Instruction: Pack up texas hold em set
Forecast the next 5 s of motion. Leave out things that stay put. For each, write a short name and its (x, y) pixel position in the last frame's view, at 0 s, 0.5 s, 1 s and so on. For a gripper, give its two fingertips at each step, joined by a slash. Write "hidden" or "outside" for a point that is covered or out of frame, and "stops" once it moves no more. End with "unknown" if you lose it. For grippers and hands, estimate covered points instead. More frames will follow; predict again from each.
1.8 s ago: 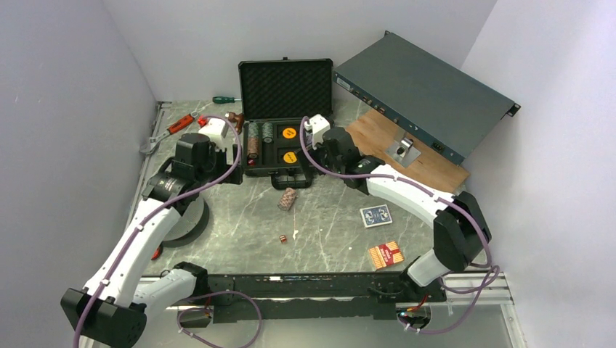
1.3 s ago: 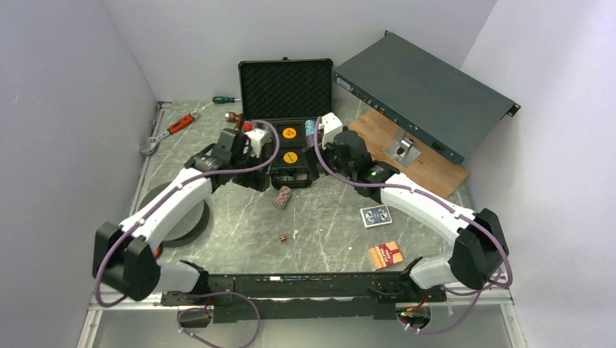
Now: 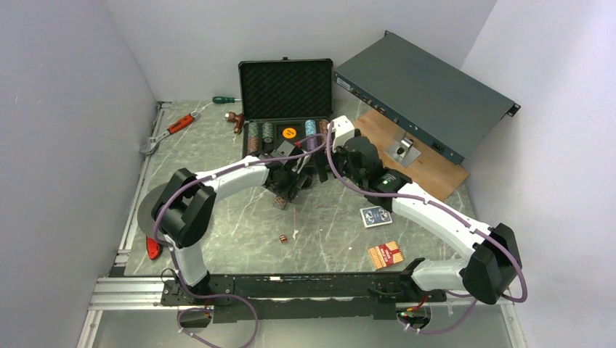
orange poker chip stack: (282, 198) (281, 198) (281, 198) (274, 196) (264, 166) (260, 153) (263, 152) stops
robot's left gripper: (274, 190)/(290, 200) (276, 194)/(289, 202) (279, 199)/(284, 202) (271, 199)/(280, 203) (262, 169)/(272, 172) (260, 149)/(270, 151) (261, 150)/(270, 151) (264, 151)/(274, 152) (264, 155)/(273, 155) (261, 155)/(276, 156) (257, 148)/(270, 148)
robot's right gripper: (315, 164)/(341, 150) (325, 160)/(352, 149) (326, 158)/(354, 148) (328, 156)/(356, 147) (327, 157)/(355, 148) (327, 158)/(354, 149) stops

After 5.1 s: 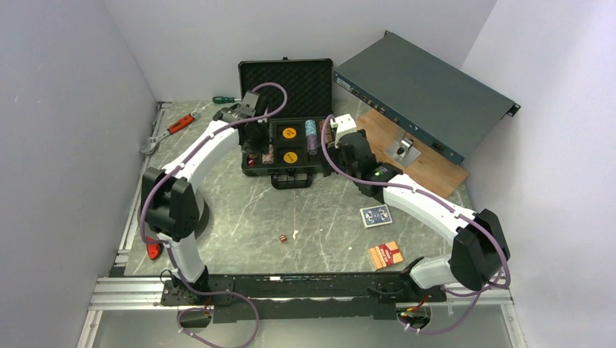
robot's left gripper: (257, 153)/(266, 153) (263, 165)/(265, 165) (267, 166)/(267, 166) (267, 166)/(267, 166) (267, 164)/(267, 164) (267, 158)/(267, 158) (267, 154)/(267, 154) (262, 153)/(265, 152) (241, 138)/(263, 138) (208, 153)/(239, 155) (188, 154)/(221, 153)
robot's right gripper: (324, 160)/(351, 151) (324, 161)/(351, 151) (323, 161)/(350, 152) (323, 163)/(349, 153) (323, 163)/(349, 153) (322, 163)/(349, 153) (322, 163)/(349, 153) (322, 163)/(348, 153) (320, 162)/(347, 152) (314, 176)/(340, 165) (286, 209)/(310, 191)

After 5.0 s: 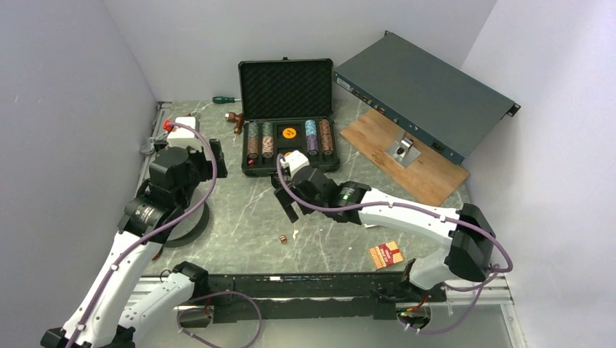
robot's left gripper: (188, 154)/(222, 153) (182, 154)/(216, 152) stops
robot's right gripper: (287, 207)/(311, 190) (278, 229)/(303, 216) (276, 243)/(293, 234) (277, 243)/(290, 236) (277, 242)/(287, 237) (280, 240)/(284, 238) (279, 226)/(283, 224) (273, 183)/(278, 181) (267, 161)/(272, 159) (260, 158)/(264, 156) (262, 158)/(267, 157)

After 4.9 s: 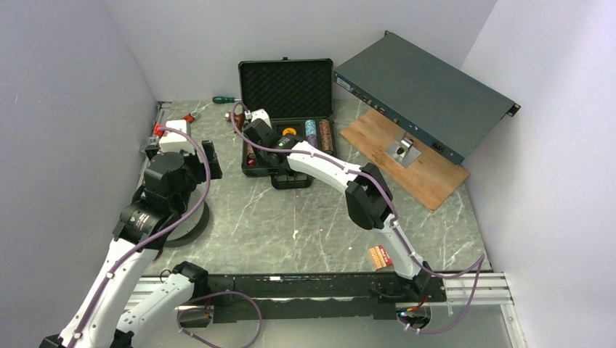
robot's right gripper: (262, 158)/(266, 157) (267, 161)/(271, 160) (267, 162)/(271, 161) (260, 163)/(274, 158) (263, 158)/(282, 153) (288, 160)/(309, 153) (320, 183)/(349, 181) (355, 199)/(378, 218) (379, 198)/(394, 222) (372, 201)/(386, 224) (371, 205)/(384, 226)

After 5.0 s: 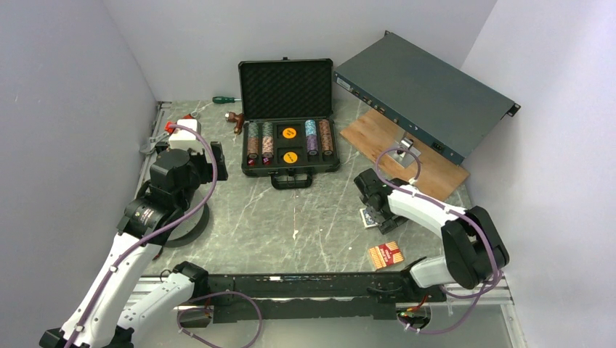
blue card deck: (375, 215) (375, 215) (366, 213) (344, 212) (329, 213) stops
robot's left gripper: (189, 156)/(223, 156) (189, 156)/(223, 156) (189, 156)/(223, 156) (189, 156)/(223, 156) (190, 155)/(224, 155) (228, 156)/(256, 165) (272, 176)/(294, 190) (300, 192)/(319, 209) (310, 200)/(327, 216) (315, 204)/(331, 220) (317, 208)/(332, 224)
robot's right gripper: (371, 205)/(384, 226) (373, 207)/(384, 224) (364, 204)/(379, 218) (335, 202)/(352, 211) (314, 199)/(338, 213) (331, 159)/(357, 167) (325, 172)/(351, 169) (329, 174)/(355, 171) (336, 173)/(362, 172) (348, 173)/(375, 177) (348, 173)/(374, 177)

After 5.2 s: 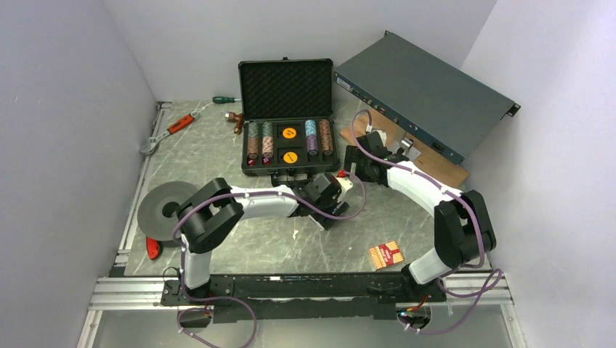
blue card deck: (326, 214) (326, 213) (319, 208) hidden hidden (288, 167) (292, 158) stops
robot's left gripper: (318, 208)/(333, 223) (318, 208)/(331, 221) (305, 202)/(318, 216) (296, 182)/(307, 199) (275, 157)/(284, 174) (282, 153)/(286, 171) (288, 145)/(291, 163) (288, 142)/(290, 159) (289, 145)/(290, 161) (290, 145)/(291, 162) (288, 138)/(290, 162)

